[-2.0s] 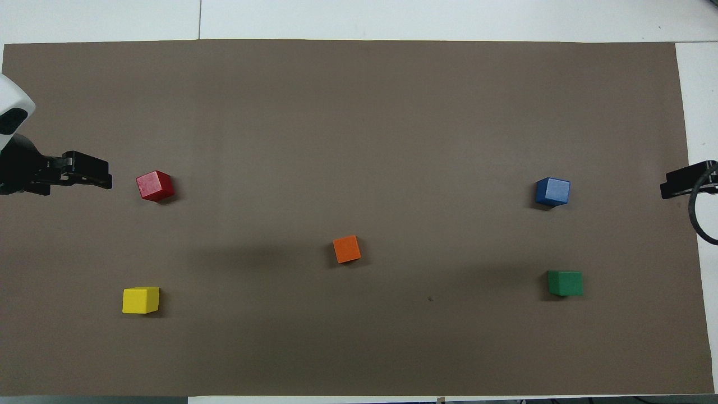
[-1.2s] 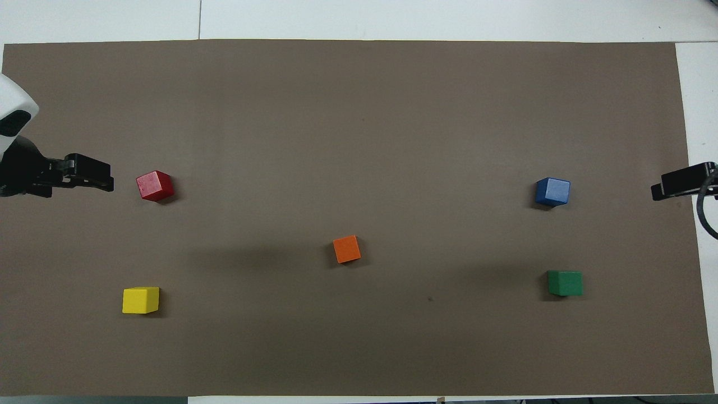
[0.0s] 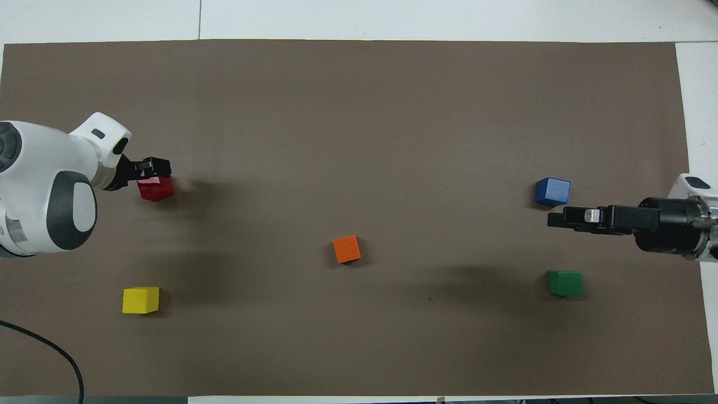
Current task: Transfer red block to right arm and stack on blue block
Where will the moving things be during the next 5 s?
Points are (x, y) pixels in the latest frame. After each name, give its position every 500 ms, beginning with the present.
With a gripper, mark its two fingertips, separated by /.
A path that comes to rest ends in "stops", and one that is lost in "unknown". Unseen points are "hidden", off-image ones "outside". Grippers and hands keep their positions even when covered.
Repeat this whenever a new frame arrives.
red block: (156, 186) (157, 188) (160, 197) (186, 220) (248, 230) (313, 229) (337, 235) (339, 237) (341, 232) (344, 223) (371, 219)
robot's left gripper: (166, 171)/(126, 179) (170, 177)/(141, 184) (163, 184)/(140, 192) (200, 208)/(177, 226) (261, 212)/(249, 244) (321, 203)/(317, 237) (344, 218)/(340, 251) (345, 217)/(342, 251) (345, 213)/(341, 255) (319, 192)/(316, 252) (241, 165)/(235, 222)
robot's right gripper: (546, 219)/(561, 214) (476, 221)/(513, 209) (394, 218)/(434, 202) (369, 224)/(401, 213) (360, 217)/(390, 212) (343, 227)/(369, 225) (330, 225)/(357, 224) (324, 225)/(341, 224) (324, 223)/(341, 221) (327, 213)/(344, 212) (353, 207)/(356, 203)

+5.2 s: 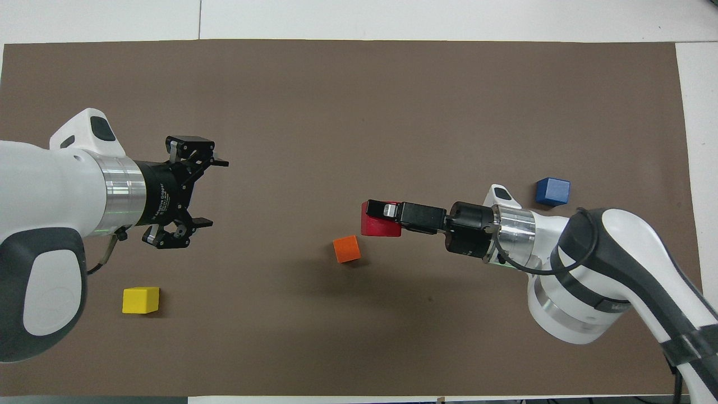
red block: (381, 219) (477, 229) (550, 222) (568, 206) (567, 195) (564, 186) stops
robot's left gripper: (224, 162)/(211, 217) (175, 178)/(127, 211) (111, 159)/(54, 180) (117, 175)/(57, 186) (113, 204)/(52, 211) (112, 212)/(51, 220) (112, 209)/(52, 216) (113, 207)/(52, 214) (113, 201)/(53, 209) stops
robot's right gripper: (367, 210)/(367, 206) (468, 221)/(456, 220) (565, 217)/(539, 217) (571, 200)/(544, 196) (582, 191)/(555, 186) (578, 184)/(552, 178) (576, 182)/(550, 175) (576, 183)/(551, 175) (587, 185)/(546, 171) (617, 169)/(570, 159) (681, 149)/(624, 145)

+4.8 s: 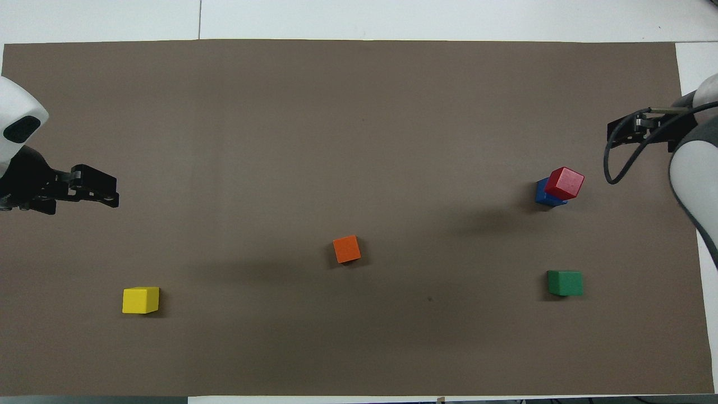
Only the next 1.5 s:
robot's right gripper: (668, 146)/(612, 143) (711, 186)/(649, 184) outside/(664, 204) outside/(664, 196)

